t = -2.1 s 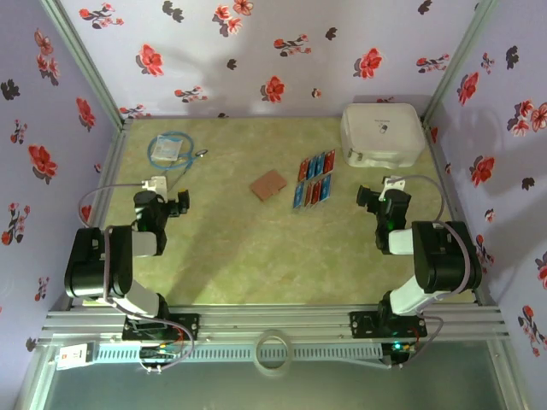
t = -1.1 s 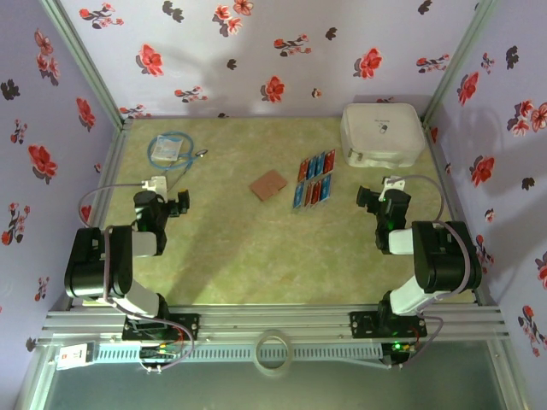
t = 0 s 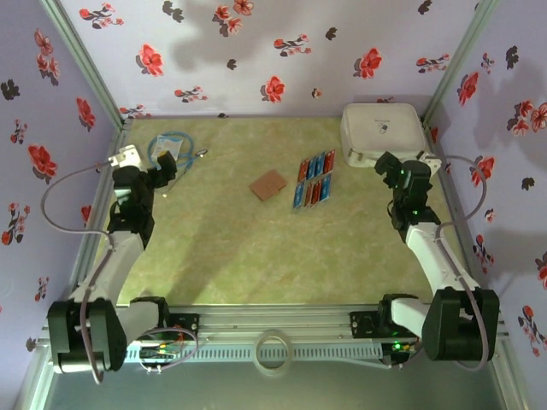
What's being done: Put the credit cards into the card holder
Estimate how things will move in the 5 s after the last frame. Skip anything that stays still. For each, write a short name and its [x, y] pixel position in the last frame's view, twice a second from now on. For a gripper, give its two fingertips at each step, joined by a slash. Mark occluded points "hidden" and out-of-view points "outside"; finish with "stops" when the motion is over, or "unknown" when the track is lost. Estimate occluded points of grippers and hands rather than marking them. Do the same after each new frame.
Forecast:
brown leather card holder: [268, 185] [268, 185] [268, 185] [267, 186] [264, 190] [252, 220] [250, 241] stops
robot's left gripper: [133, 164]/[163, 153] [160, 183]/[190, 172] [165, 190]/[193, 179] [165, 191]/[193, 179] [165, 191]/[193, 179] [166, 191]/[194, 179] [169, 197]/[197, 184] [185, 220]/[212, 208] [210, 230]/[236, 222] [229, 238]/[254, 232] [243, 245]/[269, 242]
robot's right gripper: [390, 157]/[414, 176] [300, 157]/[326, 161] [259, 157]/[283, 157] [258, 169]/[281, 169] [254, 181]/[275, 179] [238, 214]/[256, 204] [240, 232]/[262, 223] [252, 240]/[274, 238] [256, 239]/[277, 240] [276, 239]/[295, 243] [279, 235]/[297, 239]

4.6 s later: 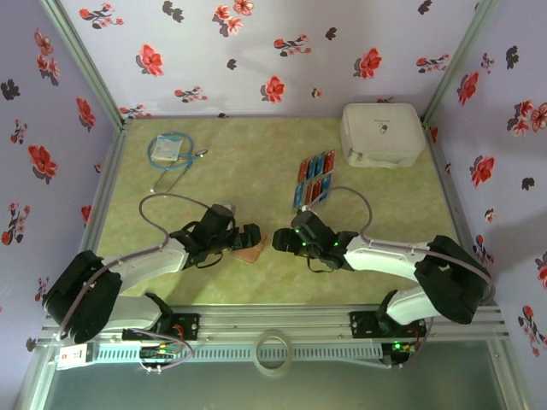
brown leather card holder: [249, 245] [253, 245] [257, 244] [260, 243] [258, 243] [256, 242] [256, 241] [259, 242] [261, 243] [262, 234] [264, 224]
robot's left gripper: [231, 238]/[257, 233] [246, 242]/[272, 240] [226, 227]/[254, 222] [224, 230]/[252, 225] [232, 234]/[259, 231] [235, 236]/[263, 232] [225, 224]/[253, 218] [225, 224]/[252, 218] [237, 227]/[263, 221] [247, 233]/[273, 227] [247, 236]/[273, 230]
robot's right gripper: [278, 239]/[296, 242] [280, 233]/[298, 238] [277, 240]/[290, 243] [268, 246]/[277, 249] [266, 247]/[273, 250] [267, 249]/[267, 249] [270, 240]/[270, 240] [273, 244]/[277, 245] [273, 247]/[279, 249] [269, 246]/[274, 248] [268, 246]/[269, 246]

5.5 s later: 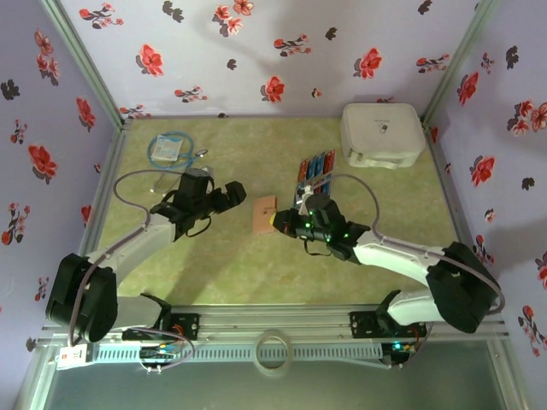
brown leather card holder: [265, 214] [256, 201] [249, 197] [246, 197] [245, 202] [241, 208] [238, 210] stops
robot's left gripper: [218, 203]/[242, 192] [232, 191]/[248, 176] [241, 185]/[248, 174] [242, 183]/[245, 177] [241, 183]/[242, 182] [238, 189]/[239, 188] [235, 190]/[236, 189] [233, 194]/[234, 193] stops
robot's right gripper: [273, 220]/[273, 220] [266, 206]/[266, 206] [258, 201]/[258, 201] [258, 204]/[258, 204] [260, 207]/[268, 212] [252, 199]/[271, 200] [241, 210]/[260, 208] [250, 210]/[266, 209] [267, 213]/[284, 214] [258, 211]/[273, 213] [255, 205]/[270, 207]

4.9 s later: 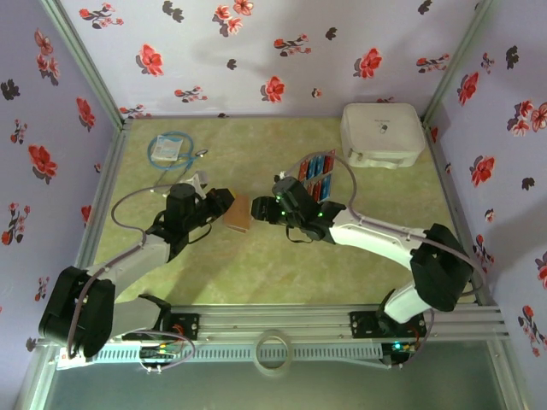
brown leather card holder: [237, 212] [237, 212] [237, 217] [240, 224] [237, 233] [239, 239] [242, 245] [246, 246] [248, 246] stops
robot's left gripper: [233, 194]/[234, 193] [233, 194]/[234, 193] [232, 202]/[235, 200] [230, 212]/[241, 203] [229, 220]/[240, 211] [222, 225]/[235, 217] [218, 232]/[233, 226] [223, 234]/[230, 231] [228, 230]/[230, 229] [229, 228]/[230, 227] [227, 224]/[234, 221]
robot's right gripper: [256, 207]/[270, 209] [254, 211]/[265, 213] [256, 210]/[256, 210] [243, 206]/[243, 206] [245, 215]/[245, 215] [257, 223]/[257, 223] [277, 234]/[277, 234] [285, 240]/[285, 240] [287, 232]/[295, 233] [267, 229]/[274, 229] [266, 243]/[268, 243]

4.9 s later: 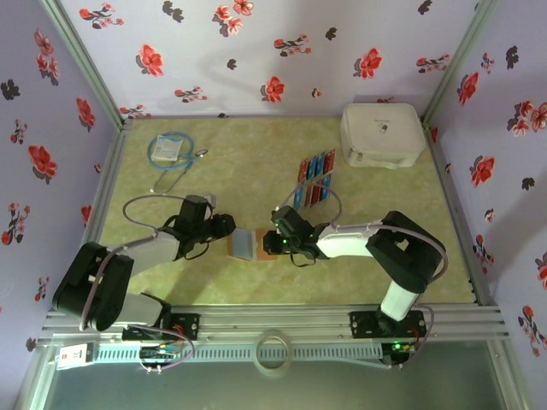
robot's left gripper: [226, 226]/[234, 223] [229, 225]/[231, 224] [229, 224]/[230, 223] [232, 220]/[232, 220] [239, 220]/[239, 220] [229, 222]/[229, 222] [227, 218]/[233, 216] [215, 229]/[225, 228] [213, 231]/[224, 229] [214, 194]/[232, 187] [217, 151]/[231, 130]
robot's right gripper: [266, 244]/[269, 244] [265, 242]/[267, 243] [266, 242]/[267, 242] [263, 241]/[264, 241] [262, 240]/[263, 240] [268, 231]/[275, 231] [260, 230]/[265, 230] [264, 235]/[268, 235] [263, 235]/[267, 236] [260, 230]/[265, 230] [266, 225]/[271, 226]

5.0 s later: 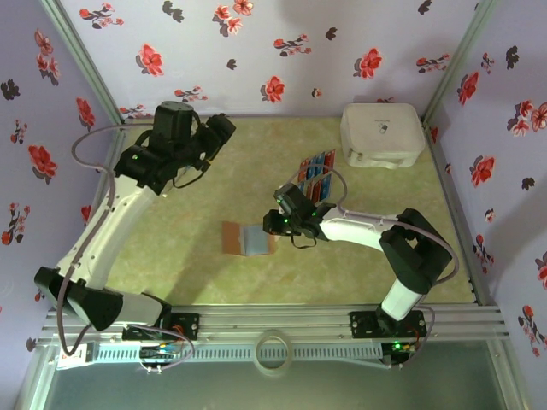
robot's left gripper: [218, 151]/[232, 130] [231, 153]/[248, 127] [213, 199]/[233, 180] [214, 221]/[222, 217] [232, 227]/[232, 227] [231, 237]/[233, 236] [231, 233]/[238, 233] [228, 233]/[238, 233] [233, 237]/[243, 238] stops
robot's right gripper: [266, 225]/[271, 226] [267, 226]/[272, 226] [265, 226]/[271, 227] [259, 229]/[264, 229] [258, 228]/[263, 228] [258, 232]/[264, 232] [255, 231]/[260, 231] [251, 230]/[256, 231] [251, 230]/[256, 231] [248, 229]/[257, 230] [251, 220]/[263, 222]

